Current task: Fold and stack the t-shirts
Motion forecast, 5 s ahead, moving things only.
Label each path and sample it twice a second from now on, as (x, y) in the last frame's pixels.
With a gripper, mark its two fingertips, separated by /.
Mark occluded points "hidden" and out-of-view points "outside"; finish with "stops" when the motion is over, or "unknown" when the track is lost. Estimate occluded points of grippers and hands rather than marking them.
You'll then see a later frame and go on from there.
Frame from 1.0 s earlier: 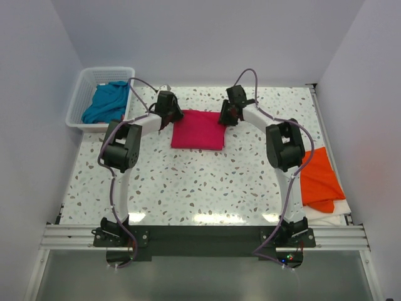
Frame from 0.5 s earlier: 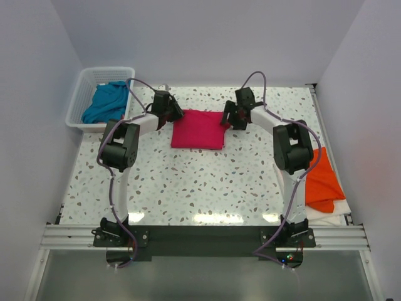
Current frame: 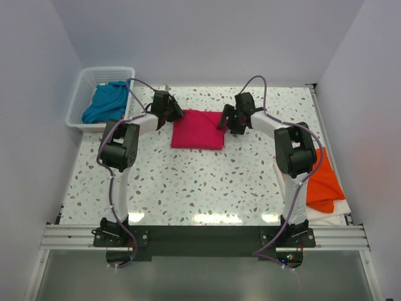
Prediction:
folded magenta t-shirt: (199, 130) (199, 130) (199, 130) (214, 130) (241, 129) (273, 133) (303, 138) (316, 142) (319, 142) (321, 154) (320, 174)
robot's left gripper: (180, 115)/(184, 114) (180, 116)/(184, 114) (178, 115)/(183, 113) (176, 109)/(181, 106) (175, 103)/(181, 101) (181, 106)/(186, 104) (187, 106)/(192, 105) (186, 104)/(191, 103) (186, 104)/(191, 103) (188, 110)/(193, 108) (188, 119)/(194, 118)
robot's right gripper: (218, 128)/(230, 132) (212, 133)/(216, 134) (215, 132)/(215, 132) (232, 135)/(233, 135) (259, 132)/(259, 132) (290, 133)/(290, 133) (310, 135)/(310, 135) (321, 135)/(321, 135) (324, 131)/(324, 132) (319, 149)/(333, 162) (308, 151)/(327, 168)

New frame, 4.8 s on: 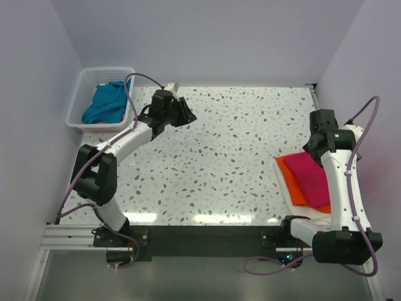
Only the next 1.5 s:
robot's left gripper: (190, 119)/(195, 118) (184, 126)/(190, 124) (173, 150)/(181, 150) (168, 153)/(176, 153)
robot's right gripper: (316, 155)/(335, 173) (277, 146)/(297, 158) (229, 152)/(250, 153) (234, 152)/(256, 153)

